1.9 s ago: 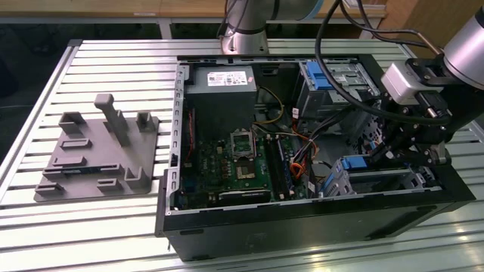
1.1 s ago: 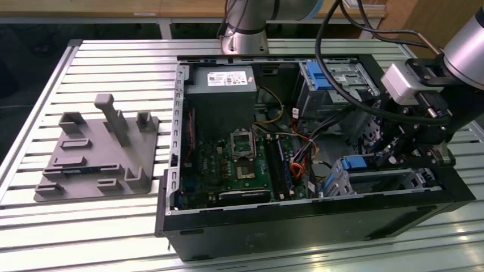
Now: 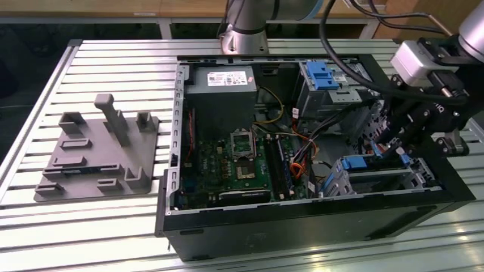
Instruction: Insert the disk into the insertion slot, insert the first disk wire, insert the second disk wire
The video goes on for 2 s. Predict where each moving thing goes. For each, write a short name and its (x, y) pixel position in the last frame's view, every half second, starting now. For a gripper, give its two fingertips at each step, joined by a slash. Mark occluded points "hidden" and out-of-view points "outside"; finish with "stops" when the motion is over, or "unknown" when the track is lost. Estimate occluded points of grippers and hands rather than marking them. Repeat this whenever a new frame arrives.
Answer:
gripper: (381, 143)/(388, 156) (382, 138)/(389, 151) (380, 136)/(387, 149) (381, 139)/(385, 146) (383, 143)/(383, 143)

